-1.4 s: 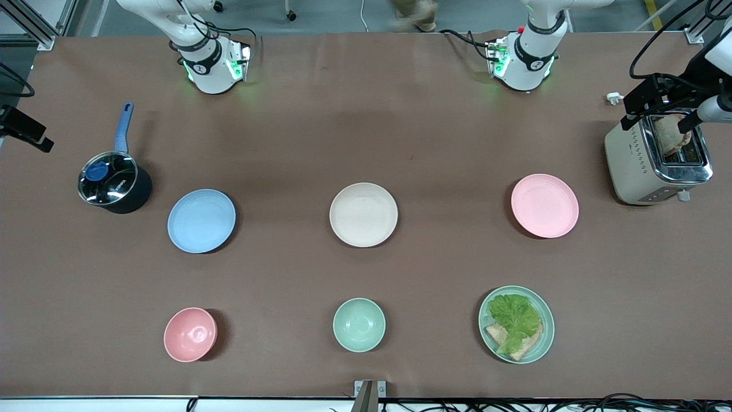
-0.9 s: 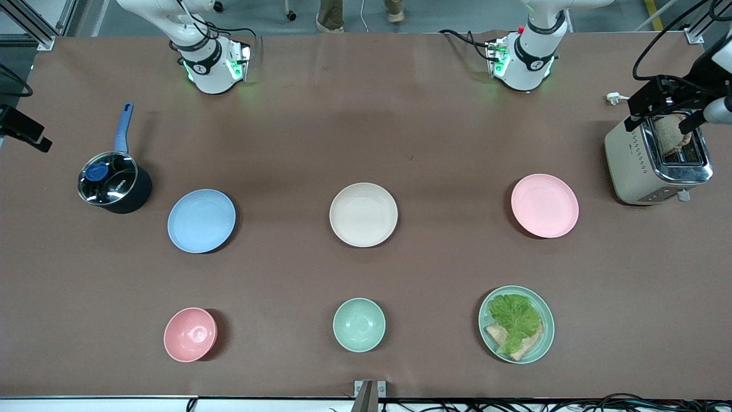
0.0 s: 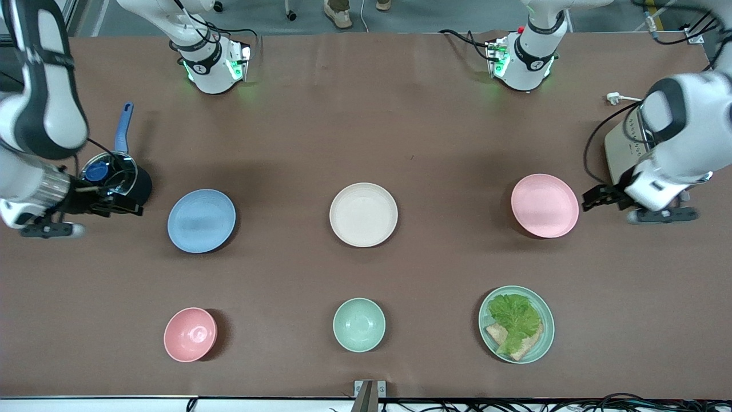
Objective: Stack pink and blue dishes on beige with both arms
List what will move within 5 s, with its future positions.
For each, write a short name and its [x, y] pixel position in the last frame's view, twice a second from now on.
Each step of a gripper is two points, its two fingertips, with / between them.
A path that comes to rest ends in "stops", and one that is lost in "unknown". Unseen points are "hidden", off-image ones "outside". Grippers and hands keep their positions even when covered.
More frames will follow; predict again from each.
pink plate: [544, 206] [544, 206] [544, 206] [539, 205] [505, 201] [472, 197] [428, 194] [376, 196] [354, 208] [361, 211] [363, 212]
blue plate: [201, 221] [201, 221] [201, 221] [200, 221] [194, 223] [188, 224] [195, 224] [228, 222] [263, 221] [293, 218] [329, 206]
robot's left gripper: [587, 208]/[620, 207] [559, 216]/[587, 216] [563, 212]/[583, 211] [562, 211]/[573, 210] [566, 212]/[567, 212] [552, 213]/[554, 213] [454, 196]/[455, 196] [400, 206]/[401, 206] [383, 213]/[387, 214] [389, 213]/[409, 219] [472, 190]/[503, 197]
robot's right gripper: [109, 213]/[139, 212] [148, 221]/[172, 219] [168, 222]/[183, 220] [177, 221]/[182, 220] [172, 220]/[174, 220] [152, 221]/[153, 222] [161, 220]/[163, 220] [194, 220]/[196, 220] [228, 220]/[230, 220] [253, 219]/[255, 218] [304, 200]/[305, 200]

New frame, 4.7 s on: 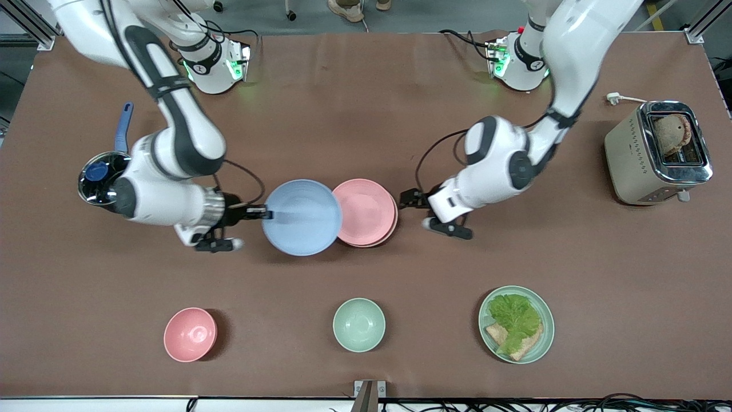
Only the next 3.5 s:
blue plate: [302, 217] [340, 200] [356, 204] [360, 209] stops
robot's left gripper: [401, 207]/[427, 215] [515, 187]/[548, 193] [594, 180]/[641, 183] [626, 155]/[679, 156] [651, 125]/[708, 125] [648, 124]/[701, 124] [652, 125]/[705, 124] [644, 128]/[698, 127]
robot's right gripper: [271, 215]/[273, 215] [309, 200]/[311, 200] [326, 203]/[328, 203] [321, 207]/[335, 205] [239, 216]/[269, 212] [103, 207]/[141, 211] [9, 150]/[52, 159] outside/[43, 149]

